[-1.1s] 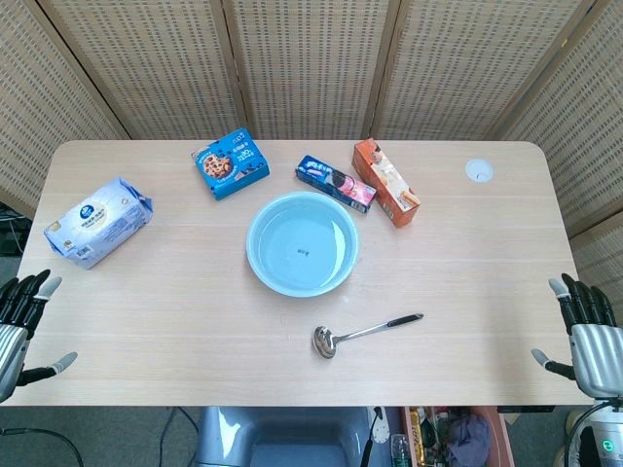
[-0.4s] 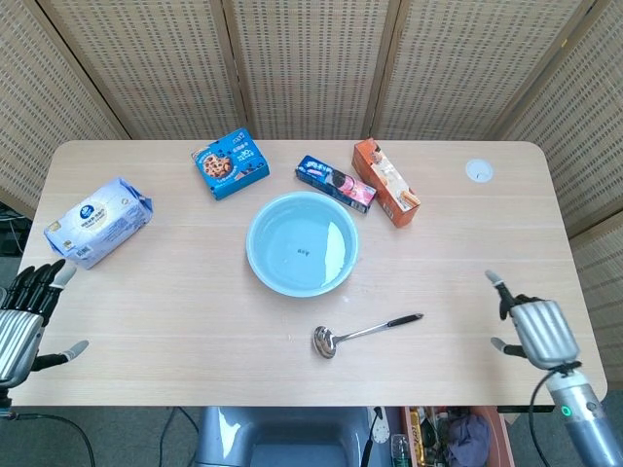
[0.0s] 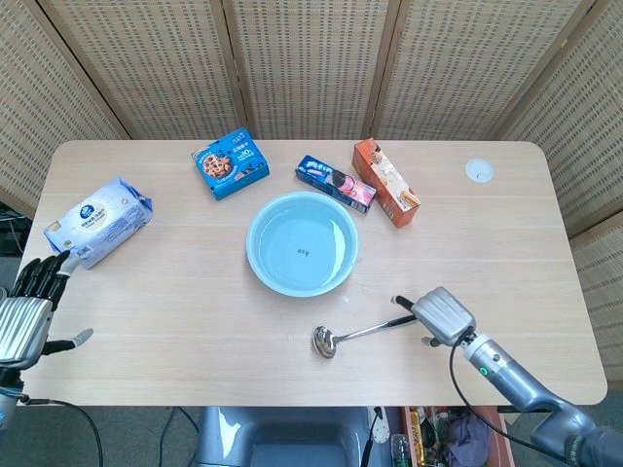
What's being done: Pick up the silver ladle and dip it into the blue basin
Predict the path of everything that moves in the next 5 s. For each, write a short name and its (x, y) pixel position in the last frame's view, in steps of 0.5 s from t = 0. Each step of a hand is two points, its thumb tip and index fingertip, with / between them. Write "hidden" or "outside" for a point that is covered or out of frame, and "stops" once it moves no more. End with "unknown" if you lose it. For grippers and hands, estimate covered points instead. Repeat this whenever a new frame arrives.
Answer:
silver ladle with black handle: (366, 334) (366, 334) (366, 334) (366, 334) (366, 334) (367, 337) (371, 335) (374, 318) (372, 289) (352, 251) (326, 236)
right robot hand: (422, 340)/(392, 300) (405, 333)/(384, 309) (400, 331)/(382, 312) (398, 334)/(382, 317) (397, 331)/(384, 317) (398, 329)/(388, 319) (402, 325)/(395, 318) (407, 310)/(401, 303) (407, 282)/(402, 274) (386, 247)/(380, 236) (357, 233)/(351, 221)

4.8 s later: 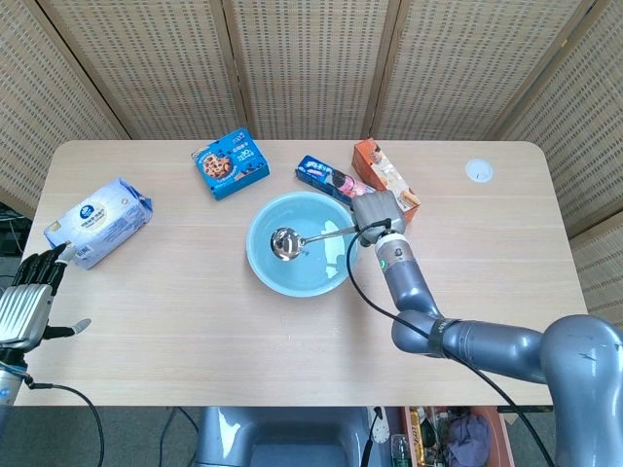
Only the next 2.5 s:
right robot hand: (361, 234)/(354, 223) (352, 230)/(345, 218) (346, 231)/(339, 221) (344, 237)/(336, 227) (349, 243)/(341, 233) (358, 241)/(352, 229)

